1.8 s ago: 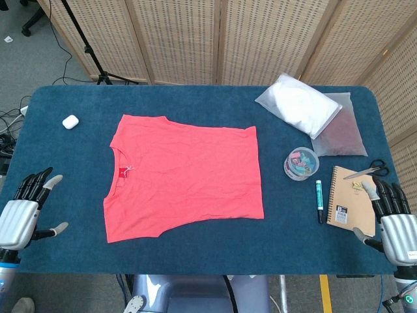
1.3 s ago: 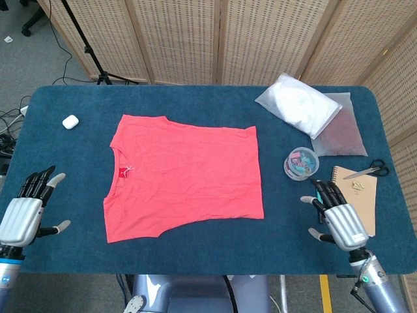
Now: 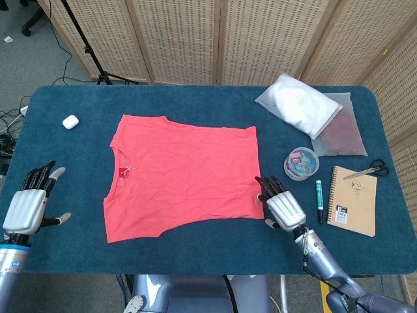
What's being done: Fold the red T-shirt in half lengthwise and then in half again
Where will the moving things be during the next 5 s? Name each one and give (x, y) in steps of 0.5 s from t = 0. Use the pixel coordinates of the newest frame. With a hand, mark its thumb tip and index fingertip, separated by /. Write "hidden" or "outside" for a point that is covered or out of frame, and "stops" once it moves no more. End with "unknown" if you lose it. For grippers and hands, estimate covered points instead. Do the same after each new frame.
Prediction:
left robot hand: (70, 214)/(65, 168) (71, 213)/(66, 168) (71, 213)/(66, 168) (72, 213)/(68, 168) (87, 224)/(98, 190) (99, 239)/(113, 215) (103, 243)/(117, 222) (106, 244)/(119, 226) (111, 242)/(122, 228) (114, 238)/(119, 232) (115, 236)/(117, 234)
right robot hand: (266, 220)/(257, 202) (263, 219)/(255, 204) (261, 216)/(254, 206) (259, 215)/(256, 209) (260, 214)/(256, 208) stops

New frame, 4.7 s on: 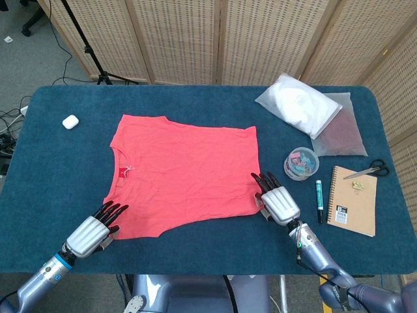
red T-shirt: (182, 175) (182, 175) (180, 182) (178, 192) (179, 206) (180, 218) (181, 215) (182, 196) (181, 190) stops
left robot hand: (115, 236)/(117, 233) (115, 237)/(117, 235) (110, 249)/(112, 246) (100, 259)/(102, 256) (98, 273)/(100, 269) (100, 285)/(102, 282) (102, 261)/(103, 258) (106, 210)/(107, 206) (113, 186)/(114, 183) (113, 177)/(114, 174) (117, 169)/(118, 165)
right robot hand: (261, 210)/(258, 205) (259, 213)/(256, 208) (259, 223)/(256, 219) (262, 235)/(259, 231) (265, 254)/(261, 250) (267, 271)/(263, 269) (265, 252)/(262, 248) (273, 216)/(270, 211) (273, 198)/(272, 194) (267, 186)/(266, 181) (264, 182)/(262, 171)

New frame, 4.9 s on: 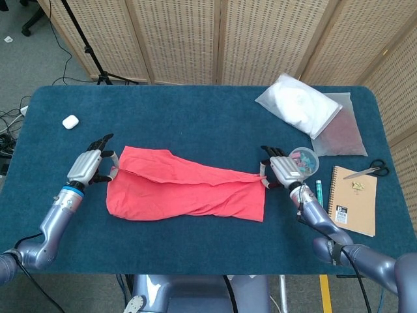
left robot hand: (117, 170)/(117, 167) (118, 163)/(119, 159) (115, 156)/(116, 153) (118, 151)/(119, 149) (119, 149)/(123, 141) (111, 164)/(115, 159) (103, 181)/(108, 181) (106, 185)/(110, 179) (108, 186)/(112, 177) (111, 185)/(115, 176) (113, 182)/(115, 178)
right robot hand: (263, 181)/(262, 176) (268, 186)/(262, 151) (285, 197)/(280, 155) (291, 202)/(287, 158) (293, 203)/(289, 160) (291, 204)/(287, 161) (290, 205)/(285, 162) (291, 204)/(288, 160) stops

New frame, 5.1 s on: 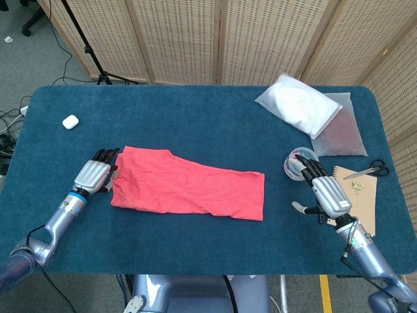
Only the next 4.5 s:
red T-shirt: (180, 185) (180, 185) (153, 183) (126, 182) (134, 183) (154, 185) (167, 186) (171, 186) stops
left robot hand: (113, 182)/(115, 178) (109, 179)/(111, 176) (78, 177)/(79, 173) (51, 177)/(52, 173) (85, 168)/(87, 164) (130, 170)/(133, 166) (182, 179)/(186, 175) (203, 186)/(211, 179) (180, 186)/(192, 160) (166, 185)/(180, 149)

